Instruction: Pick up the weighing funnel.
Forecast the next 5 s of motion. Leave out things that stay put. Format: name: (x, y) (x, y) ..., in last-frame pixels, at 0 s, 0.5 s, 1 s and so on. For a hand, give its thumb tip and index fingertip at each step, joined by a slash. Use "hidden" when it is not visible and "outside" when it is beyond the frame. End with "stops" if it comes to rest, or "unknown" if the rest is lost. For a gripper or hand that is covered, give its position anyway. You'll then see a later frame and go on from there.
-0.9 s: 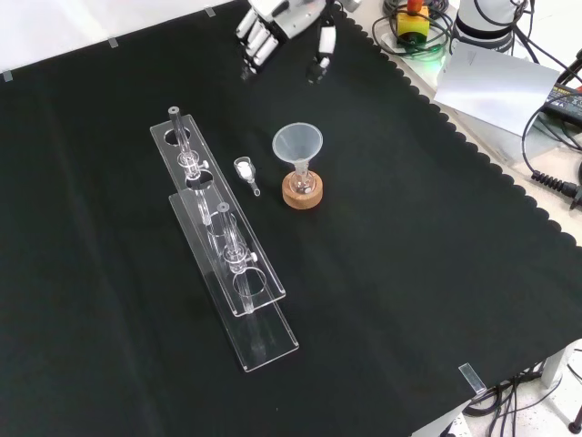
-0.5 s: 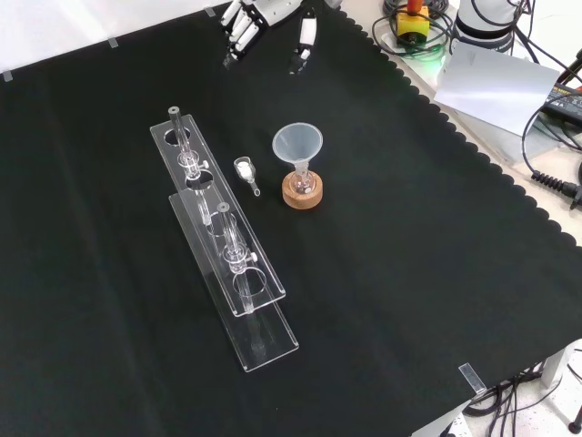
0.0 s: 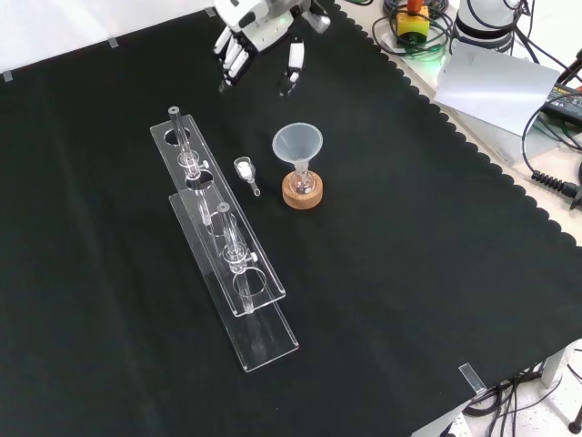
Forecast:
white five-fingered robot hand: (282, 94)/(221, 90) (276, 118)/(219, 118) (272, 133)/(220, 133) (269, 148)/(220, 148) (267, 159)/(221, 159) (267, 164)/(222, 164) (267, 168)/(223, 169) (266, 170)/(223, 172) stops

